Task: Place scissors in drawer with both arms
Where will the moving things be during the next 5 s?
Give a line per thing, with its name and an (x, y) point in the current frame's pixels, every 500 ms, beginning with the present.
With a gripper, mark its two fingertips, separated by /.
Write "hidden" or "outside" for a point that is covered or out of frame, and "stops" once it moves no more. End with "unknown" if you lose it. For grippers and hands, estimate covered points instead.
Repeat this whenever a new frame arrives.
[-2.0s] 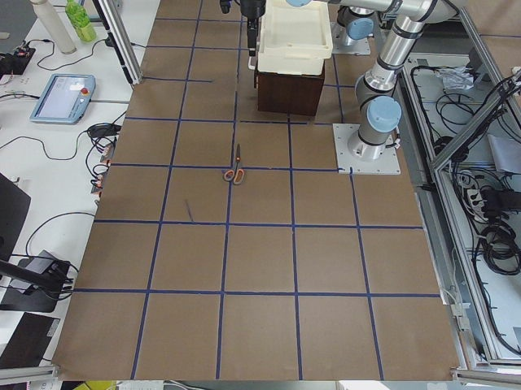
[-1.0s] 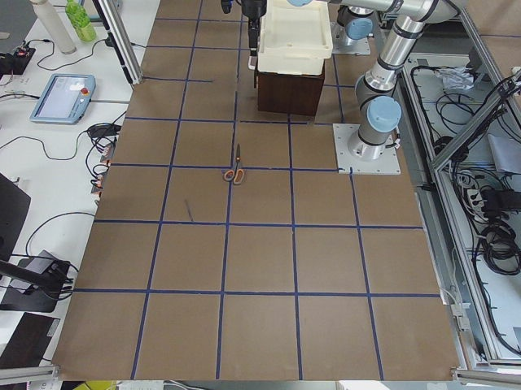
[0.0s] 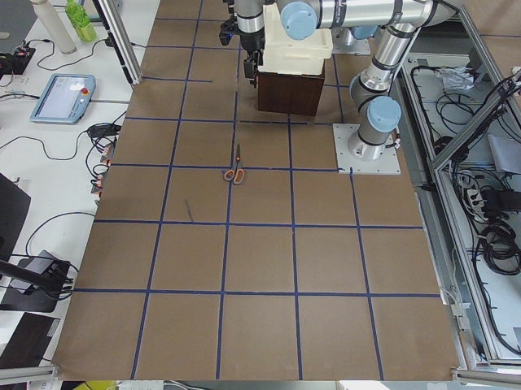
robot's left gripper: (254, 82)/(260, 65) (246, 109)/(258, 93) (241, 130)/(257, 116) (234, 143)/(254, 135) (231, 157)/(253, 154) (230, 163)/(252, 161) (228, 163)/(249, 163) (226, 165)/(245, 166) (230, 166)/(242, 166) (231, 166)/(239, 166) (230, 164)/(238, 165)
robot's right gripper: (231, 14)/(226, 4) (234, 22)/(222, 15) (241, 35)/(227, 33) (251, 41)/(236, 43) (255, 43)/(240, 46) (256, 46)/(241, 48) (259, 49)/(244, 52) (260, 52)/(245, 55) (259, 53)/(244, 56) (256, 54)/(241, 56) (252, 52)/(237, 54)

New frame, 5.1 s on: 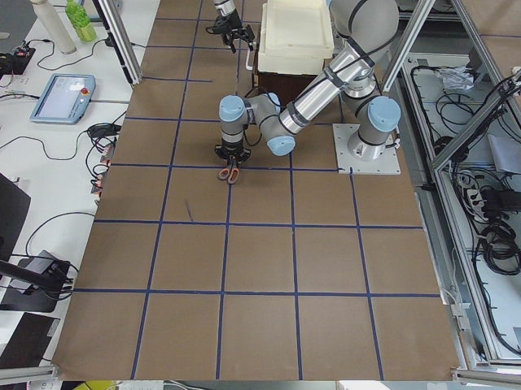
orange-handled scissors: (231, 167) (228, 164) (226, 158) (225, 151) (224, 144) (225, 132) (225, 127) (225, 123) (225, 115) (224, 98) (224, 89)
wooden drawer with white handle: (269, 59) (266, 59) (262, 59) (257, 59) (253, 59) (249, 59) (246, 59) (244, 59) (241, 59) stops
robot's left gripper: (230, 164)/(237, 165) (226, 162)/(234, 163) (224, 157)/(231, 158) (223, 150)/(231, 151) (222, 141)/(230, 143) (223, 130)/(231, 131) (222, 124)/(230, 126) (222, 123)/(230, 124) (222, 118)/(230, 119) (222, 100)/(230, 100) (222, 88)/(230, 89)
robot's right gripper: (251, 52)/(236, 54) (248, 53)/(233, 54) (242, 52)/(226, 53) (236, 51)/(220, 52) (234, 51)/(218, 52) (230, 52)/(214, 53) (227, 53)/(211, 53) (224, 53)/(208, 53) (220, 53)/(205, 53) (217, 53)/(202, 53) (215, 53)/(199, 52)

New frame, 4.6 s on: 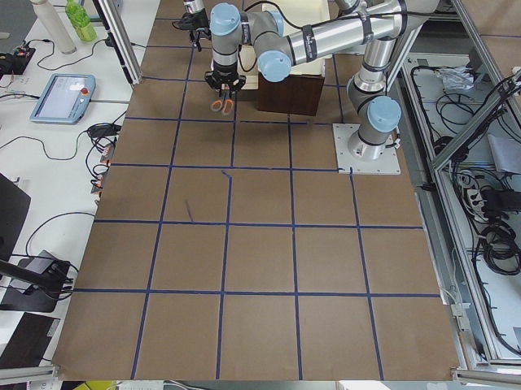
orange-handled scissors: (224, 96) (225, 87) (227, 77) (230, 66) (233, 55) (234, 55) (235, 54) (238, 57) (241, 64) stops
robot's left gripper: (222, 97)/(230, 97) (222, 87)/(230, 88) (224, 76)/(232, 76) (227, 65)/(235, 65) (229, 55)/(237, 55) (229, 51)/(236, 51) (232, 52)/(239, 52) (236, 55)/(243, 55) (235, 55)/(246, 55) (230, 48)/(247, 46) (227, 54)/(246, 47)
robot's right gripper: (217, 53)/(202, 53) (214, 53)/(199, 52) (213, 44)/(197, 43) (214, 21)/(198, 18) outside outside outside outside outside outside outside

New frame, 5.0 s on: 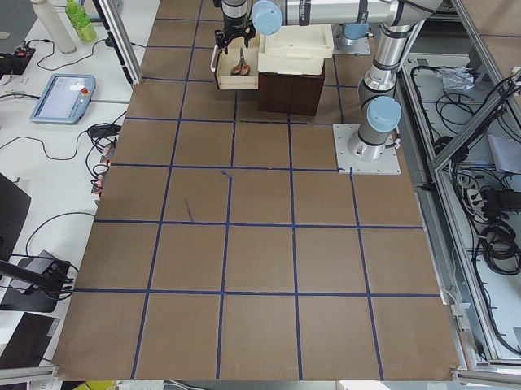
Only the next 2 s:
robot's left gripper: (227, 54)/(246, 47) (233, 62)/(249, 51) (247, 63)/(254, 49) (258, 59)/(258, 44) (258, 60)/(256, 44)

